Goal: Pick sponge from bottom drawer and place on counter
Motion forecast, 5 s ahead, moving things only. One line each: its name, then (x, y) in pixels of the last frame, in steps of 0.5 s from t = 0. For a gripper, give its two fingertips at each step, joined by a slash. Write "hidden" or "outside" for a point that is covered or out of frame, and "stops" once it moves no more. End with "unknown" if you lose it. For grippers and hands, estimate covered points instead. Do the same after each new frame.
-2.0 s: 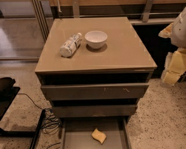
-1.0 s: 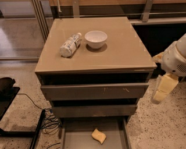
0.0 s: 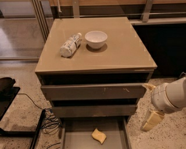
robot gripper: (143, 85)/(143, 130) (138, 92)/(139, 136) (128, 103)/(127, 143) (121, 109)/(117, 146) (119, 110)/(114, 145) (117, 109)/(112, 143) (116, 109)/(111, 141) (113, 112)/(109, 142) (110, 114)/(108, 145) (108, 117)/(107, 146) (108, 120)/(104, 148)

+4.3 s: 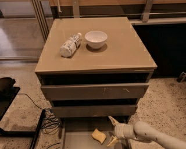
robot gripper: (109, 116)/(107, 146) (108, 119)/(105, 147) (107, 122)/(103, 148) (106, 125)/(101, 148) (105, 127)/(99, 148) (104, 129)/(98, 148) (103, 129)/(97, 148) (101, 133)/(95, 146) (100, 134)/(95, 144) (100, 134)/(95, 144) (101, 133)/(97, 143)

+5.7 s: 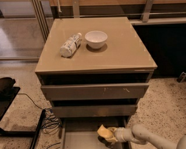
yellow sponge: (105, 132) (108, 129) (112, 125) (113, 125) (116, 125) (120, 121) (122, 112) (123, 110) (123, 106) (123, 94) (123, 85)
robot gripper: (108, 128)/(105, 139) (111, 124)/(109, 136) (114, 119)/(113, 132) (115, 119)/(115, 133) (118, 119)/(119, 135) (122, 114)/(123, 131) (123, 103)/(126, 122) (123, 101)/(126, 120) (123, 97)/(128, 115) (122, 84)/(128, 101) (122, 75)/(130, 92)

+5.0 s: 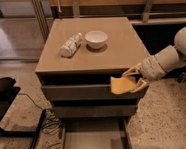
yellow sponge: (123, 85) (122, 82) (122, 75) (124, 66) (125, 57) (127, 51) (128, 49) (128, 48) (126, 48) stops
robot gripper: (122, 75)/(130, 92) (121, 73)/(128, 89) (124, 65)/(126, 83) (127, 57)/(128, 76) (130, 49)/(128, 67) (133, 44)/(128, 61) (135, 43)/(128, 58) (135, 42)/(128, 57) (133, 43)/(126, 56) stops

